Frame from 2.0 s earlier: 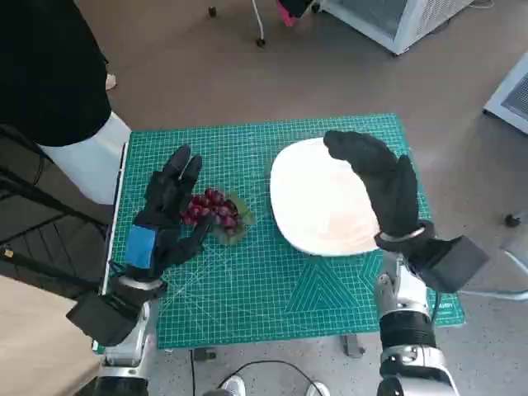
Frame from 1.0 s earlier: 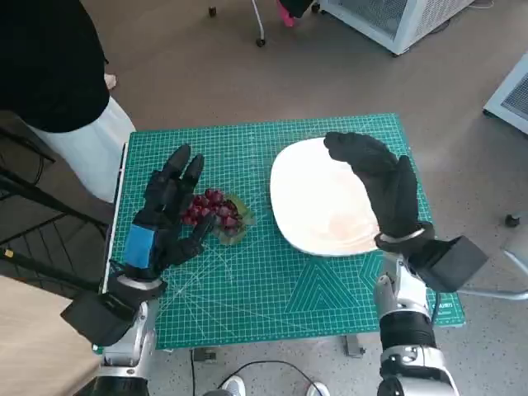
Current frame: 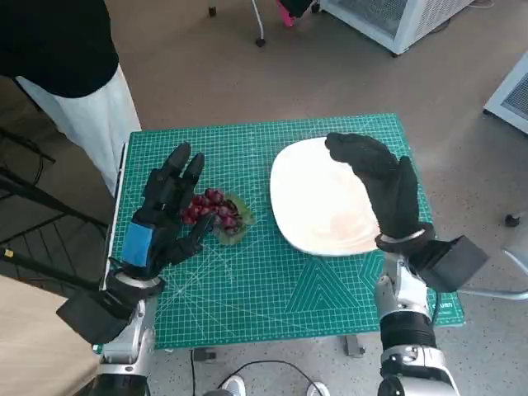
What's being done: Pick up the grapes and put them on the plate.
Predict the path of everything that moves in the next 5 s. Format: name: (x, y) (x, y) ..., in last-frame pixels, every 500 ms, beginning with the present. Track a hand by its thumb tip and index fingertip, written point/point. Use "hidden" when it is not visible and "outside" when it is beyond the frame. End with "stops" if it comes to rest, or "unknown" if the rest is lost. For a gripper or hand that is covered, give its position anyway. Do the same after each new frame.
bunch of red grapes: (207, 213) (207, 213) (207, 213) (207, 213) (207, 212) (207, 209) (206, 205) (208, 200) (208, 197) stops
left black-gloved robot hand: (211, 215)/(200, 155) (200, 222)/(187, 147) (188, 235)/(178, 154) (201, 241)/(198, 166) (207, 236)/(205, 167) (211, 228)/(211, 160) (214, 221)/(218, 153) (218, 215)/(225, 156) (219, 212)/(229, 165) (219, 210)/(230, 171) (218, 207)/(226, 176)
right black-gloved robot hand: (405, 158)/(331, 138) (407, 160)/(332, 138) (403, 160)/(329, 139) (403, 160)/(330, 139) (407, 159)/(333, 138) (414, 159)/(340, 138) (421, 159)/(346, 137) (426, 159)/(352, 136) (436, 159)/(361, 135) (441, 161)/(364, 134) (458, 159)/(377, 129)

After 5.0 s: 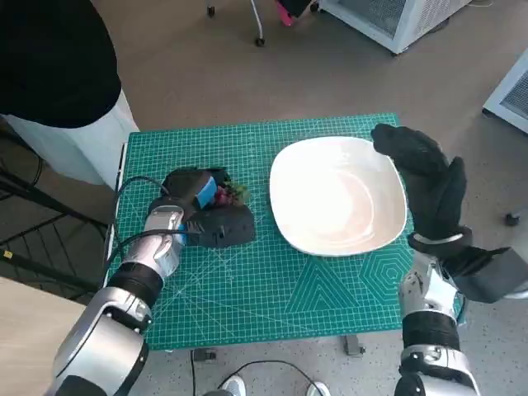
bunch of red grapes: (206, 196) (205, 196) (204, 196) (205, 189) (205, 183) (206, 177) (231, 175) (255, 173) (293, 173) (328, 181) (343, 185)
left black-gloved robot hand: (218, 207)/(226, 176) (217, 205)/(224, 176) (217, 205)/(224, 176) (218, 200)/(226, 167) (220, 195)/(228, 159) (221, 190)/(230, 151) (246, 188)/(255, 146) (270, 187)/(280, 140) (307, 188)/(319, 137) (341, 195)/(359, 146) (354, 198)/(372, 150)
right black-gloved robot hand: (458, 159)/(377, 129) (465, 160)/(381, 128) (465, 161)/(381, 129) (467, 160)/(383, 127) (470, 159)/(385, 126) (472, 158)/(387, 125) (476, 159)/(390, 124) (481, 161)/(393, 124) (491, 168)/(402, 126) (506, 182)/(416, 133) (513, 187)/(422, 136)

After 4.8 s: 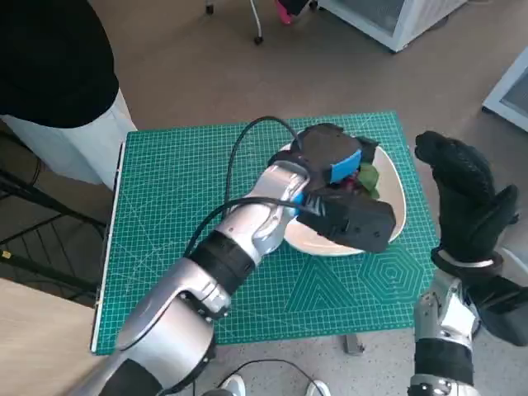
bunch of red grapes: (342, 181) (346, 189) (350, 197) stops
left black-gloved robot hand: (355, 196)/(373, 148) (353, 200)/(371, 153) (351, 205)/(369, 159) (347, 199)/(366, 149) (340, 186)/(363, 129) (303, 172)/(315, 111) (233, 176)/(240, 117) (213, 184)/(218, 123) (206, 193)/(211, 128) (202, 199)/(207, 133) (202, 203)/(208, 136)
right black-gloved robot hand: (513, 187)/(422, 136) (513, 188)/(422, 137) (512, 188)/(423, 137) (510, 186)/(422, 137) (507, 184)/(420, 135) (498, 175)/(410, 126) (478, 167)/(392, 126) (471, 165)/(386, 126) (467, 164)/(382, 127) (464, 163)/(380, 127) (462, 163)/(378, 128)

